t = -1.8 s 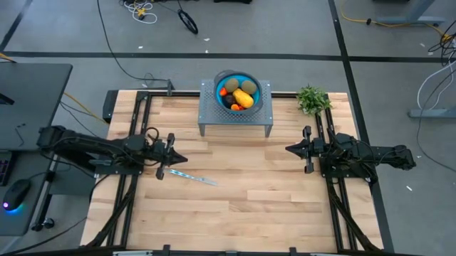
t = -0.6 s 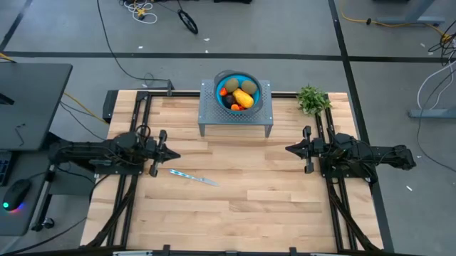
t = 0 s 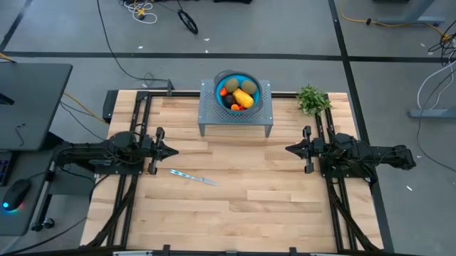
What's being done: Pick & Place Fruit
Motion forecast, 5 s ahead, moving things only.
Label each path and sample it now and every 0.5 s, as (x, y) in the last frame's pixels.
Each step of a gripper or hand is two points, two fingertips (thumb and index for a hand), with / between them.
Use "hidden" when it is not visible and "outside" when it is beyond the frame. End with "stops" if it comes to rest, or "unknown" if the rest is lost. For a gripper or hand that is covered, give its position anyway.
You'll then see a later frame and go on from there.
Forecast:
robot's left gripper: (178, 152)/(178, 153) (178, 152)/(178, 153) (178, 152)/(178, 153) (178, 152)/(178, 153) (178, 155)/(177, 156) (177, 159)/(177, 160) (177, 158)/(177, 159) (176, 160)/(176, 161) (174, 156)/(174, 157) (178, 150)/(178, 150) (188, 153)/(188, 154)

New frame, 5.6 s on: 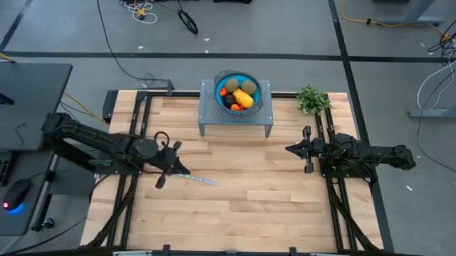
robot's left gripper: (190, 173)/(190, 173) (188, 176)/(188, 176) (189, 176)/(189, 176) (192, 185)/(192, 185) (192, 188)/(191, 190) (188, 184)/(185, 191) (184, 174)/(180, 187) (181, 171)/(179, 184) (180, 170)/(177, 182) stops

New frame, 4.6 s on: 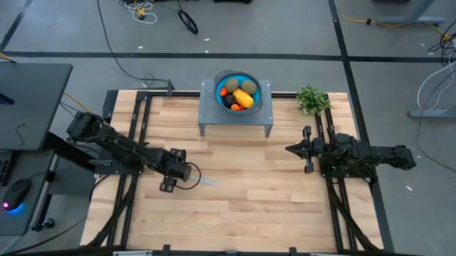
blue-handled knife: (193, 177) (193, 177) (193, 177) (193, 177) (193, 177) (195, 176) (194, 173) (192, 163) (190, 146) (186, 122) (184, 102)
robot's left gripper: (180, 168)/(177, 180) (179, 168)/(176, 179) (178, 170)/(175, 179) (178, 172)/(176, 177) (178, 173)/(177, 176) (180, 172)/(179, 175) (179, 172)/(178, 174) (176, 169)/(175, 171) (176, 153)/(176, 156) (177, 128)/(178, 130) (178, 118)/(181, 120)

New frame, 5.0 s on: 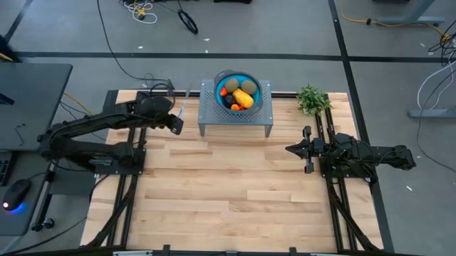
blue-handled knife: (184, 102) (193, 96) (198, 89) (205, 93) (206, 93) (207, 96) (206, 95) (207, 98) stops
passer-by's hand: outside outside (94, 6)/(89, 12) (131, 4)/(127, 8) (160, 12)/(156, 16) (213, 24)/(208, 28) (252, 29)/(247, 33) (299, 52)/(293, 55) (342, 73)/(335, 77) (368, 89)/(363, 95) (407, 106)/(402, 111)
robot's left gripper: (178, 118)/(181, 120) (187, 119)/(189, 120) (197, 112)/(199, 112) (205, 112)/(207, 112) (206, 112)/(209, 112) (205, 114)/(208, 114) (205, 113)/(207, 112) (204, 114)/(207, 113) (204, 113)/(208, 112) stops

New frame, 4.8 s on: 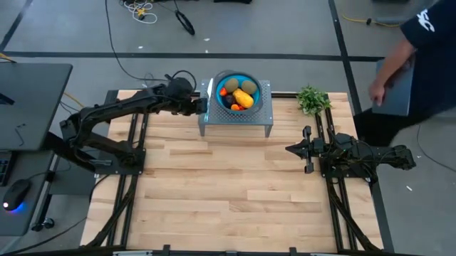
passer-by's hand: (383, 98)/(379, 105) (442, 117)/(435, 121) outside outside outside outside outside (448, 203)/(452, 213) outside outside outside
robot's left gripper: (201, 110)/(207, 109) (204, 114)/(209, 116) (205, 118)/(209, 122) (205, 117)/(208, 122) (209, 139)/(209, 142) (209, 142)/(209, 142) (206, 147)/(206, 147) (190, 151)/(190, 151) (182, 150)/(182, 151) (189, 152)/(189, 152) (190, 154)/(190, 154)

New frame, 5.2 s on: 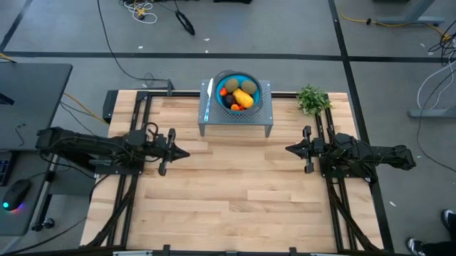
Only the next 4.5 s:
passer-by's hand: outside outside outside outside outside outside outside outside (424, 193)/(426, 200) (445, 211)/(452, 218)
robot's left gripper: (190, 155)/(190, 155) (188, 154)/(188, 154) (186, 156)/(186, 156) (185, 157)/(185, 157) (181, 156)/(181, 156) (179, 153)/(179, 153) stops

